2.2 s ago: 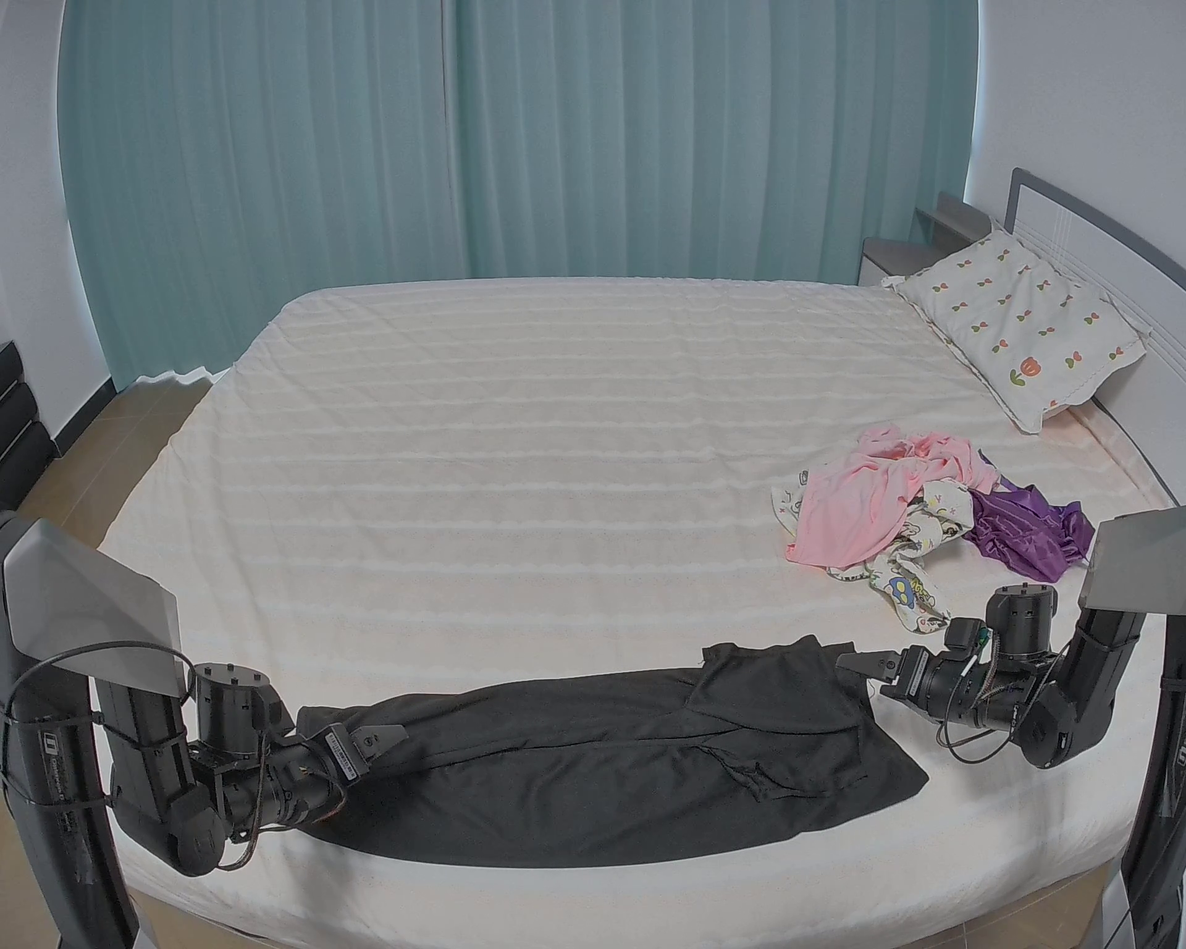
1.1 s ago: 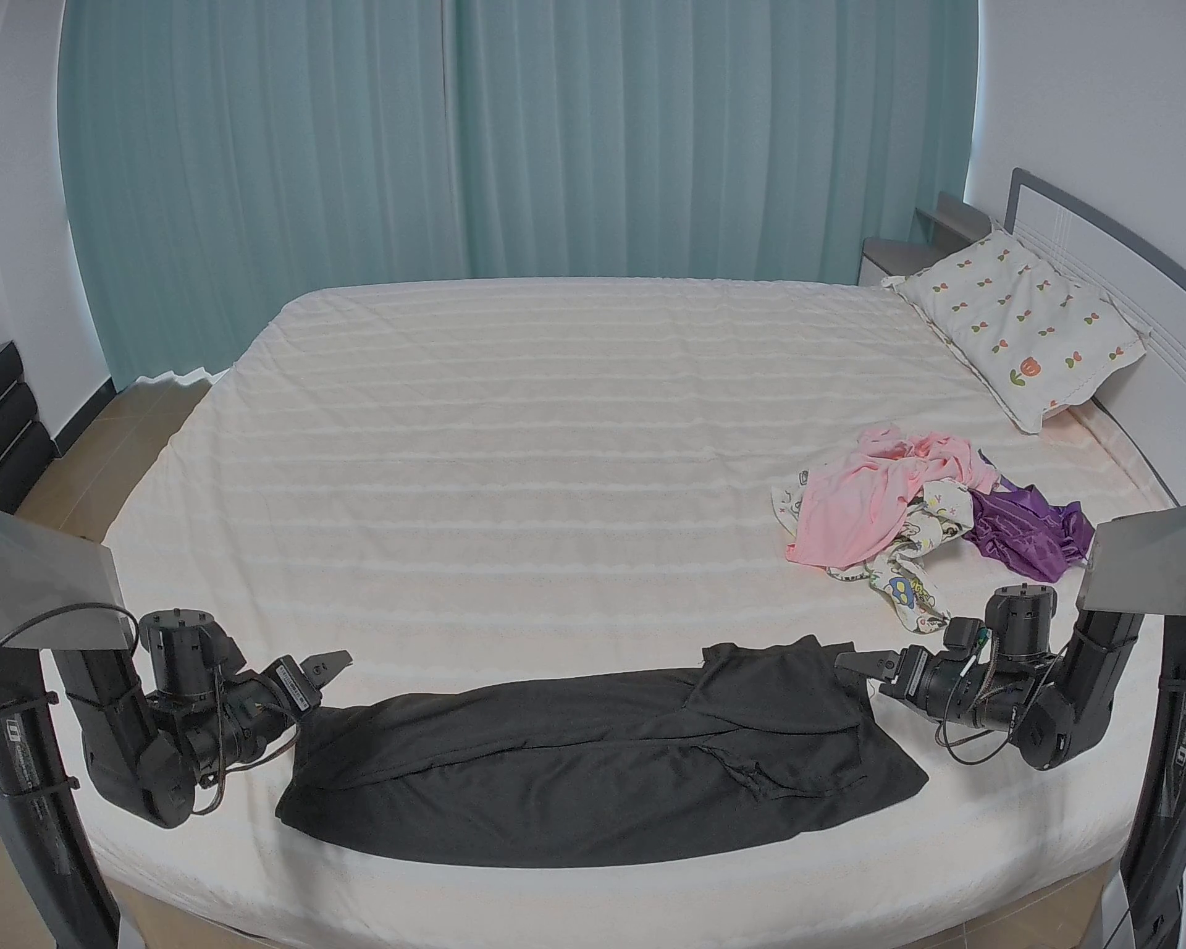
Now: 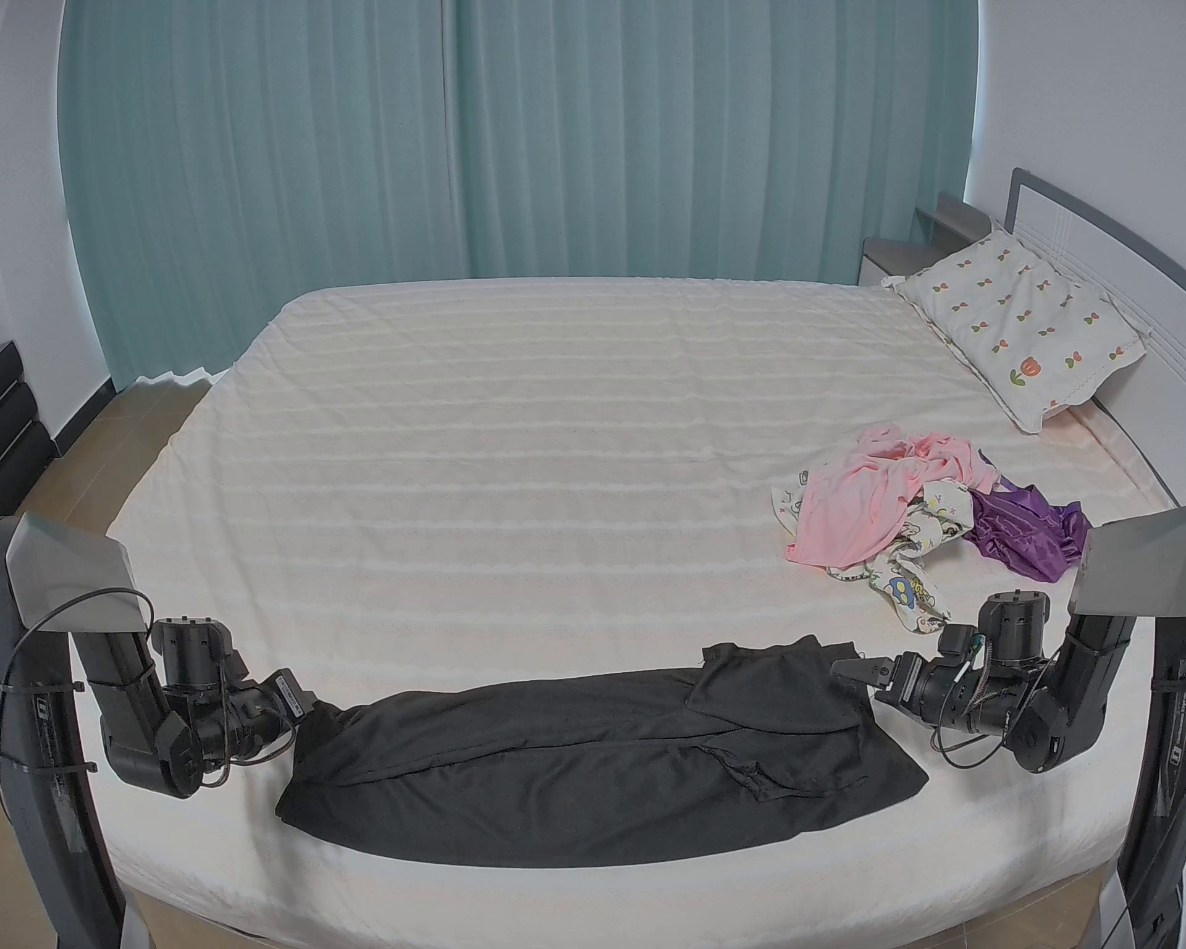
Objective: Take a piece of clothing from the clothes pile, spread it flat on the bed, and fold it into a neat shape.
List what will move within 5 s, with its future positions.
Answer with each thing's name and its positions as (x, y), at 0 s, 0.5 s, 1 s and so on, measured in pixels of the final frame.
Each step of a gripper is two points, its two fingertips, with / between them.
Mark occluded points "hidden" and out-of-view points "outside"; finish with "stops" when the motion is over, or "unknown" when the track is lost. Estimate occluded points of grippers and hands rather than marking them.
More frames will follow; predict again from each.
robot's left gripper: (311, 698)/(313, 696) (297, 667)/(299, 664) (282, 685)/(310, 650) (280, 714)/(321, 663) (319, 739)/(371, 681) (348, 784)/(397, 722) (358, 767)/(405, 703) (361, 740)/(365, 734) (353, 711)/(356, 707) (348, 694)/(350, 690) (349, 687)/(351, 683)
robot's right gripper: (836, 665)/(878, 692) (835, 664)/(877, 691) (835, 664)/(877, 691) (836, 662)/(877, 690) (834, 663)/(876, 690) (833, 663)/(875, 690) (836, 655)/(878, 682) (838, 647)/(879, 676) (810, 629)/(856, 673) (778, 657)/(827, 716) (763, 668)/(815, 728)

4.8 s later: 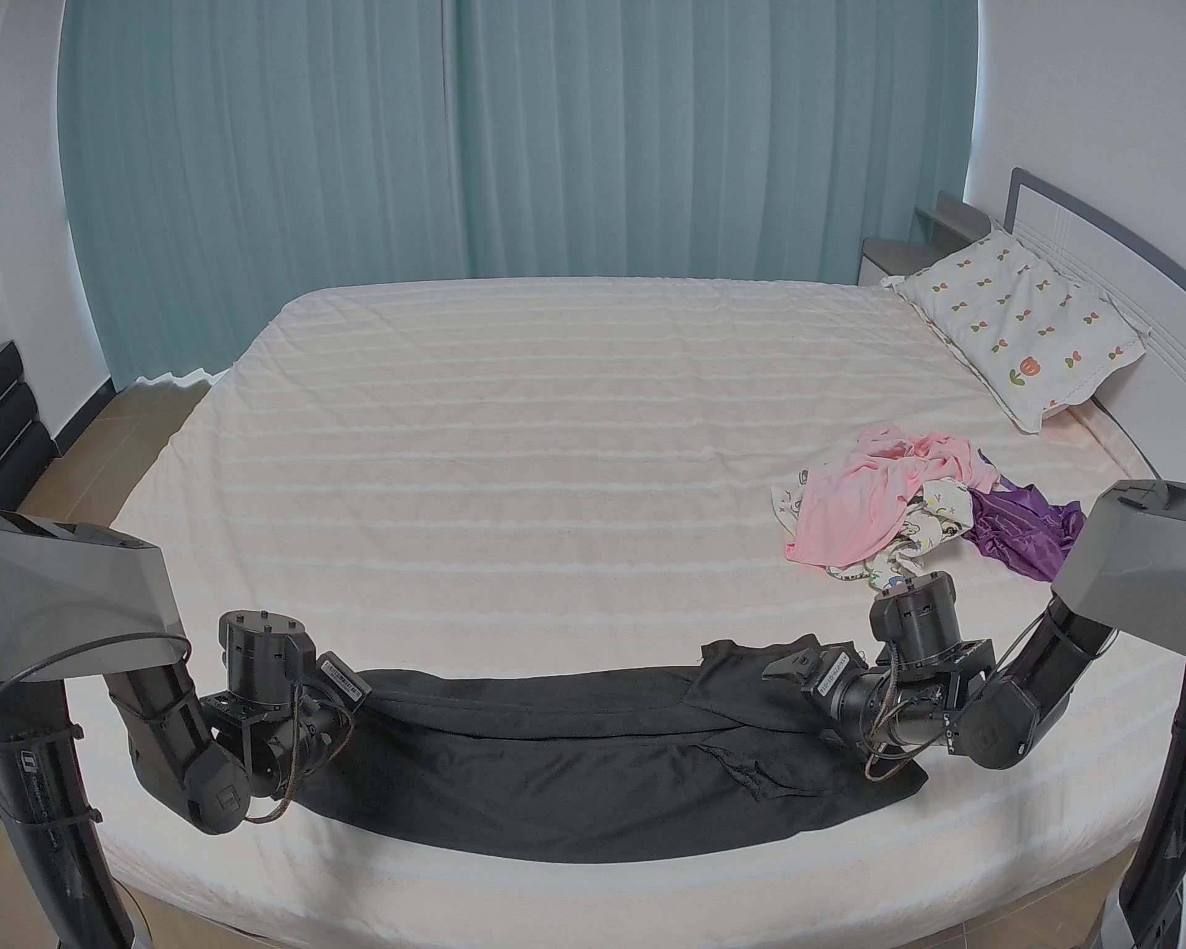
black garment: (604, 753) (604, 753) (604, 753) (603, 751) (601, 748) (598, 724) (598, 723) (603, 742) stops
robot's left gripper: (348, 688)/(351, 685) (349, 686)/(351, 683) (349, 686)/(351, 682) (346, 682)/(348, 679) (345, 679)/(348, 676) (333, 602)/(336, 598) (340, 600)/(343, 598) (344, 671)/(347, 668) (349, 715)/(354, 712) (308, 741)/(374, 705) (285, 717)/(331, 658)
robot's right gripper: (770, 671)/(824, 730) (760, 671)/(812, 729) (764, 676)/(818, 733) (775, 678)/(817, 723) (800, 683)/(803, 686) (813, 589)/(816, 592) (816, 605)/(819, 609) (817, 666)/(820, 669) (814, 699)/(819, 702) (799, 648)/(857, 698) (778, 667)/(837, 720)

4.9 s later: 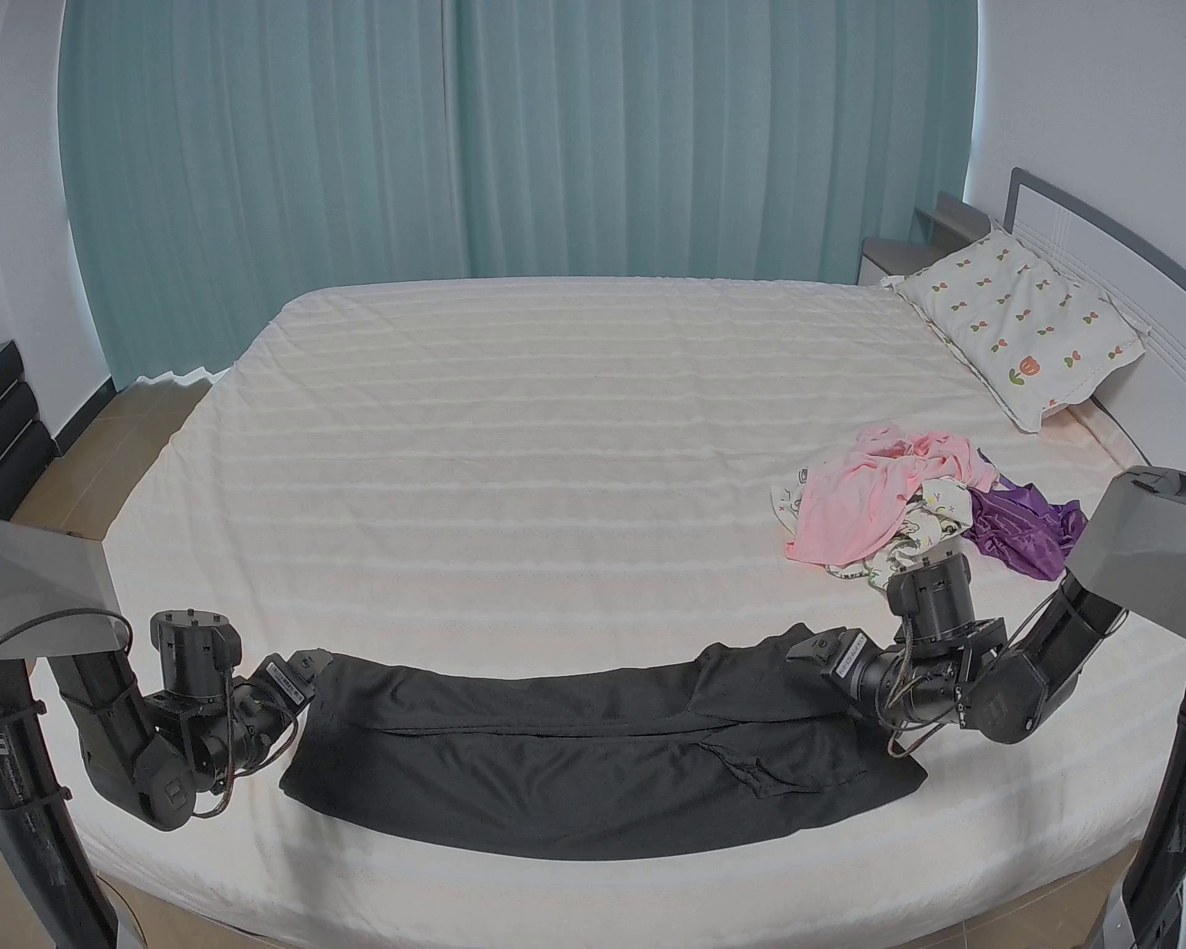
robot's left gripper: (276, 714)/(326, 658) (295, 730)/(337, 668) (295, 732)/(336, 671) (292, 727)/(334, 666) (282, 683)/(330, 629) (319, 689)/(333, 675) (315, 704)/(318, 701) (284, 716)/(336, 666) (306, 651)/(359, 604) (312, 667)/(363, 629) (328, 664)/(332, 661)
robot's right gripper: (795, 652)/(852, 705) (711, 696)/(772, 743) (680, 756)/(751, 790) (690, 760)/(762, 791) (755, 707)/(817, 750) (767, 707)/(827, 752) stops

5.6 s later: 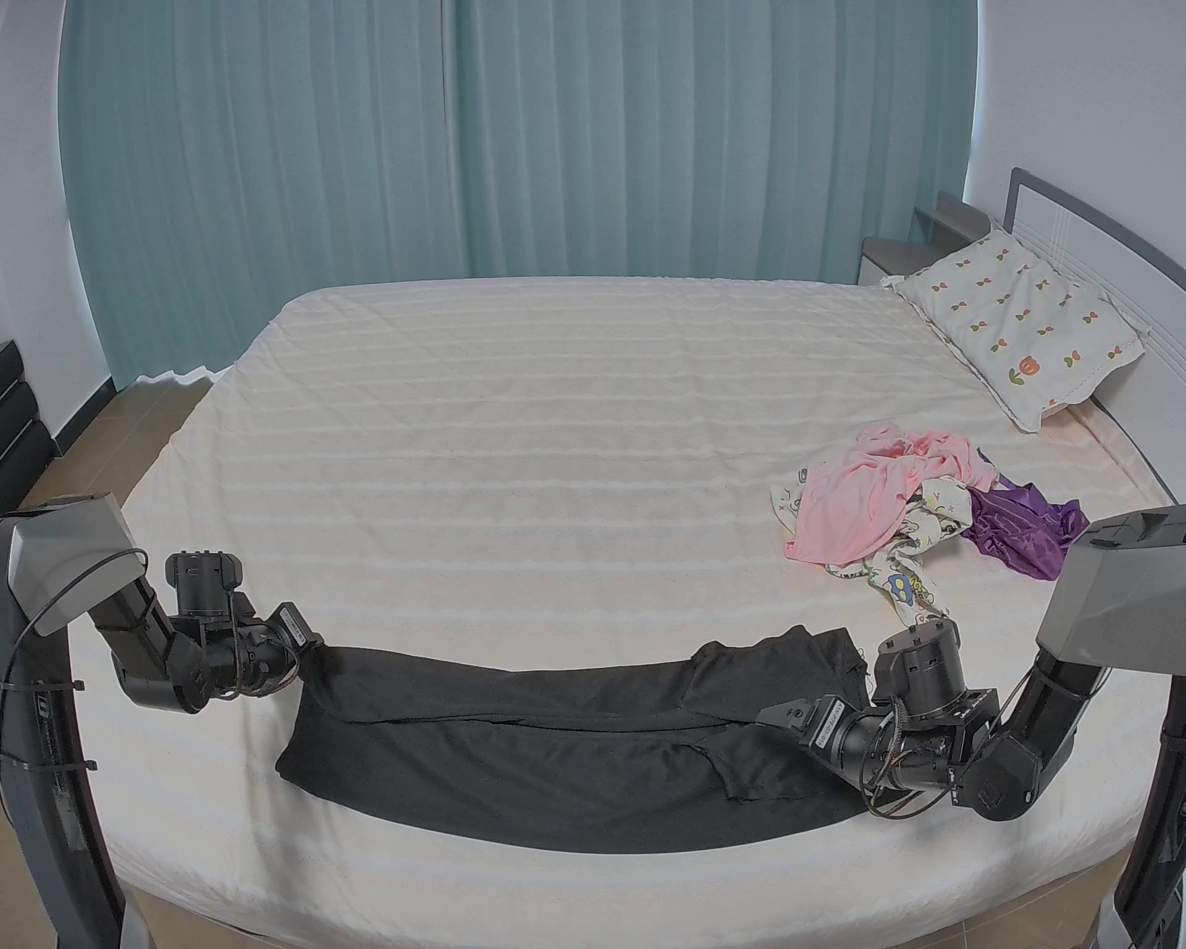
robot's left gripper: (316, 643)/(319, 640) (286, 653)/(326, 600) (287, 701)/(338, 674) (294, 739)/(350, 726) (306, 753)/(309, 752) (288, 770)/(291, 770) (261, 773)/(316, 774) (283, 740)/(338, 730) (307, 744)/(332, 740) (294, 741)/(297, 740) (270, 751)/(321, 739)

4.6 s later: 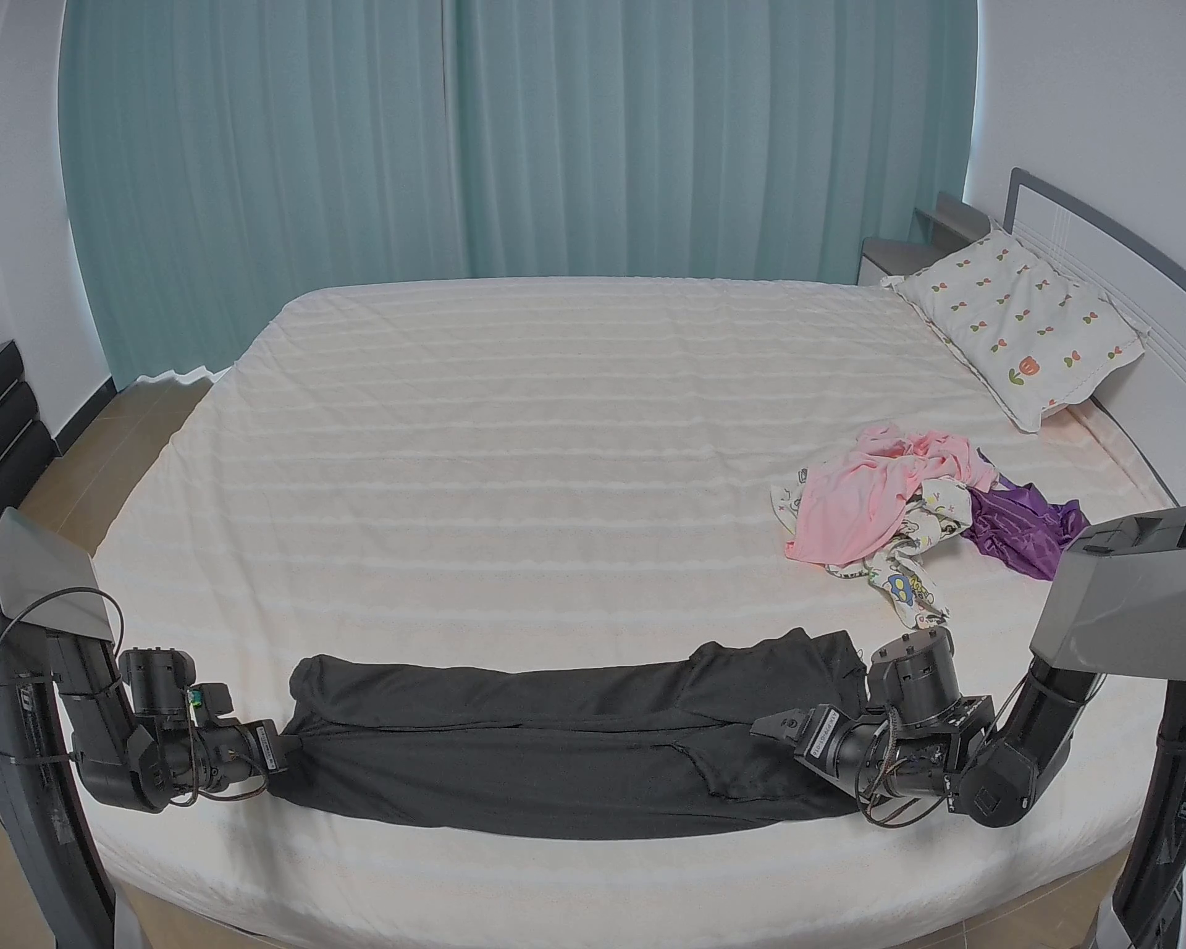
black garment: (587, 741) (587, 743) (587, 743) (589, 743) (591, 741) (590, 727) (589, 703) stops
robot's left gripper: (292, 741)/(296, 740) (268, 748)/(323, 734) (265, 714)/(312, 682) stops
robot's right gripper: (758, 725)/(820, 767) (788, 694)/(844, 740) (796, 654)/(846, 703) (819, 670)/(822, 673) (819, 665)/(838, 683) (807, 677)/(856, 721) (785, 697)/(837, 737) (784, 699)/(817, 724) (808, 717)/(811, 719) (838, 728)/(841, 730) (817, 717)/(872, 749)

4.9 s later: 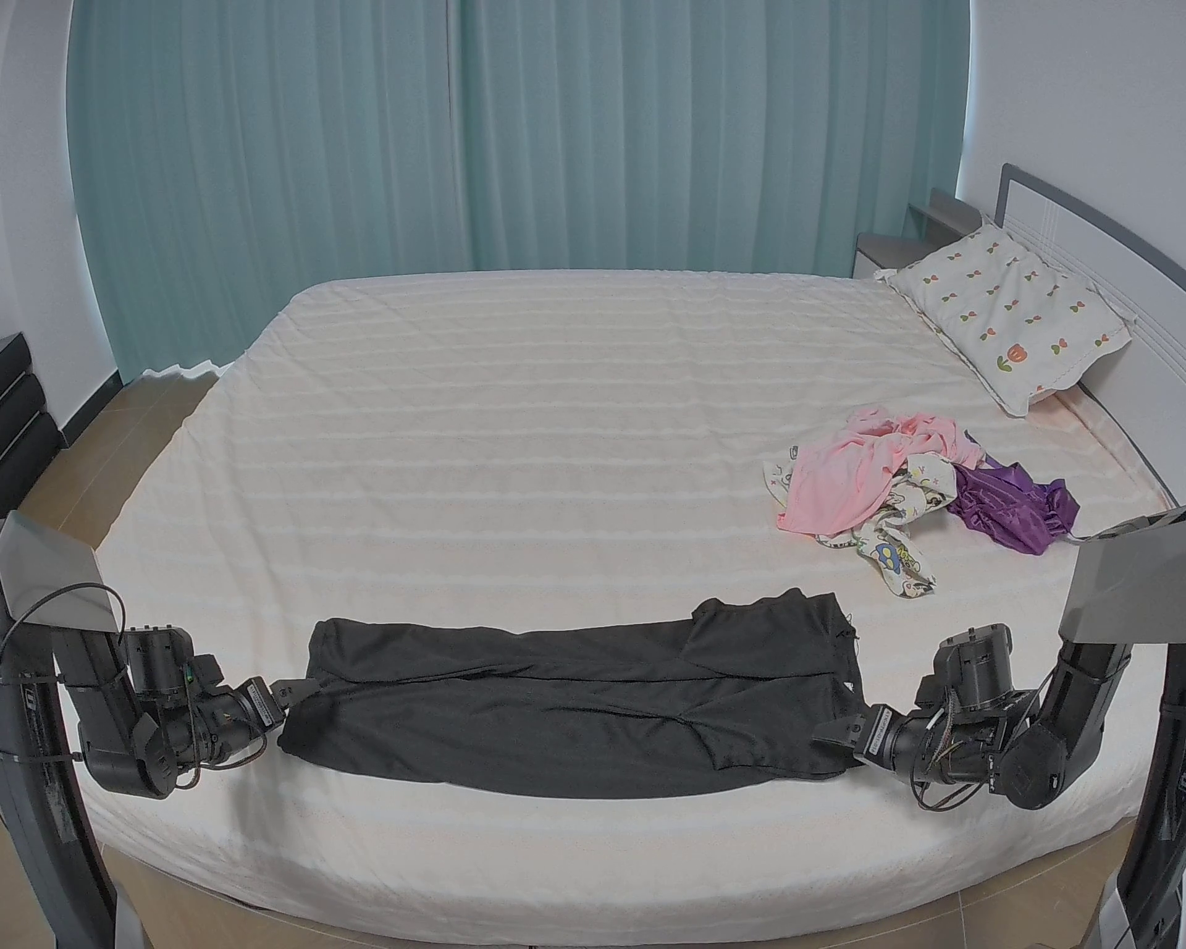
black garment: (591, 701) (591, 701) (591, 701) (591, 701) (591, 701) (591, 701) (591, 701) (591, 701) (591, 701) (586, 702) (561, 699)
robot's left gripper: (268, 717)/(315, 685) (268, 715)/(315, 683) (263, 689)/(307, 649) (286, 665)/(343, 638) (302, 671)/(364, 655) (291, 665)/(357, 649) (298, 645)/(363, 628) (305, 670)/(369, 657) (319, 669)/(381, 656) (334, 661)/(339, 659) (296, 646)/(301, 644)
robot's right gripper: (819, 730)/(865, 755) (817, 671)/(865, 716) (850, 648)/(893, 697) (852, 649)/(894, 698) (841, 662)/(885, 709) (838, 664)/(882, 711) stops

